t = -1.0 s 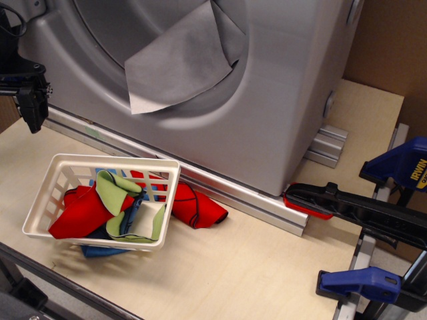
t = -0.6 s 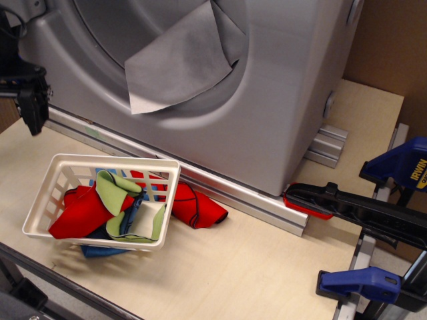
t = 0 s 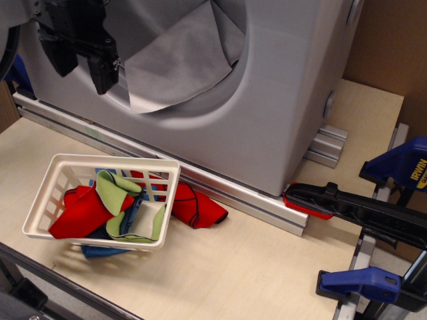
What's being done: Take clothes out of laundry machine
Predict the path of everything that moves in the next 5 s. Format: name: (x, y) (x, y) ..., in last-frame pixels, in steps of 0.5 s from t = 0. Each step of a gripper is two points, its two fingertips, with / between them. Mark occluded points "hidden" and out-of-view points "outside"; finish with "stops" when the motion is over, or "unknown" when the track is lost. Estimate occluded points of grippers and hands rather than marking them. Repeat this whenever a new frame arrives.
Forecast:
grey cloth: (182, 64) (182, 64) (182, 64) (187, 58) (190, 51) (180, 64) (170, 77) (120, 125) (103, 178) (111, 177) (108, 180)
green cloth with black trim: (128, 208) (128, 208) (128, 208) (128, 208) (128, 208) (128, 208) (128, 208) (128, 210) (129, 213) stops
black robot gripper: (64, 74)/(103, 93) (77, 58)/(109, 78) (111, 47)/(137, 67) (152, 50)/(170, 63) (172, 53)/(179, 57) (155, 61)/(162, 65) (139, 69)/(145, 73) (90, 130)/(97, 133) (68, 186)/(75, 189) (78, 185)/(85, 188) (74, 196)/(82, 199)

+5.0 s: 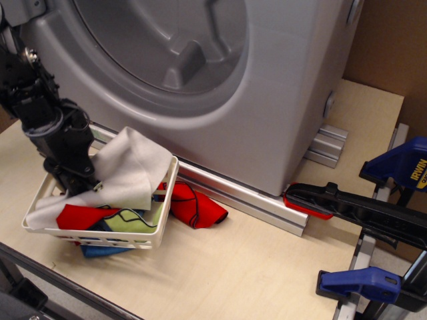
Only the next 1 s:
grey cloth: (108, 180) (96, 182) (85, 184)
white plastic laundry basket: (102, 199) (93, 203) (85, 207)
red cloth: (85, 212) (78, 216) (72, 221)
green cloth with black trim: (130, 215) (124, 215) (119, 216)
black robot gripper: (74, 196)/(82, 199) (58, 152)/(83, 162) (43, 107)/(84, 126)

